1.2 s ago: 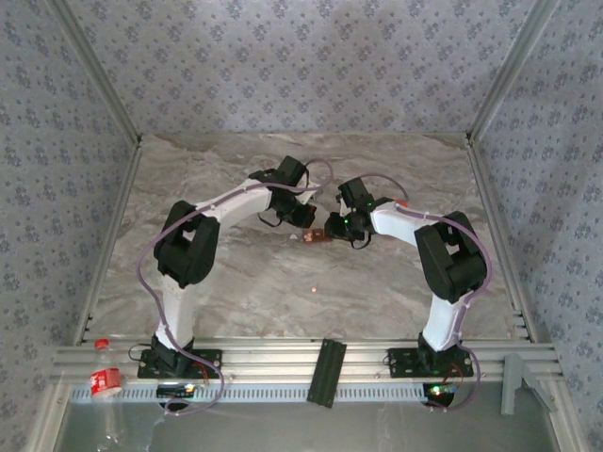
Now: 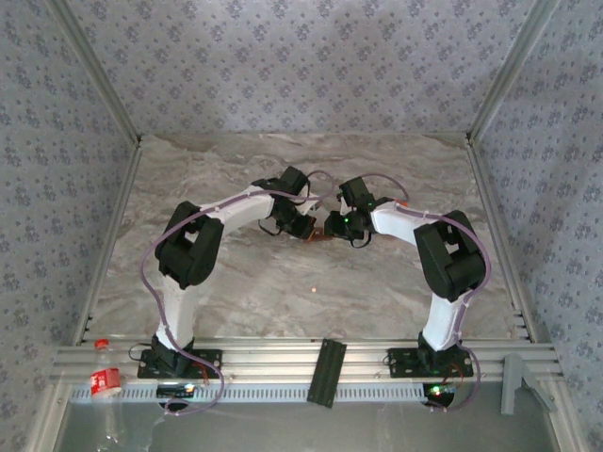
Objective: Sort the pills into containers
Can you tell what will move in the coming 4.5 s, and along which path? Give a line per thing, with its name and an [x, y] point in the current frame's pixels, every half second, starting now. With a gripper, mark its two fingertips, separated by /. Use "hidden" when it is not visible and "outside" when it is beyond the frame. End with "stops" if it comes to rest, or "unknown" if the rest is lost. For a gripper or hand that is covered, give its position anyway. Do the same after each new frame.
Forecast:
robot's left gripper: [308, 235]/[309, 235] [308, 235]/[309, 235] [308, 235]/[309, 235] [302, 212]/[316, 218] [237, 146]/[274, 157] [155, 207]/[192, 204] [165, 227]/[199, 224] [165, 221]/[199, 219] [172, 221]/[203, 219] [172, 215]/[203, 213]
robot's right gripper: [328, 232]/[335, 233] [328, 231]/[335, 233] [328, 231]/[335, 233] [328, 221]/[337, 223] [391, 139]/[420, 155] [447, 200]/[477, 218] [431, 202]/[463, 215] [413, 217]/[446, 224] [411, 214]/[444, 220] [410, 213]/[443, 218]

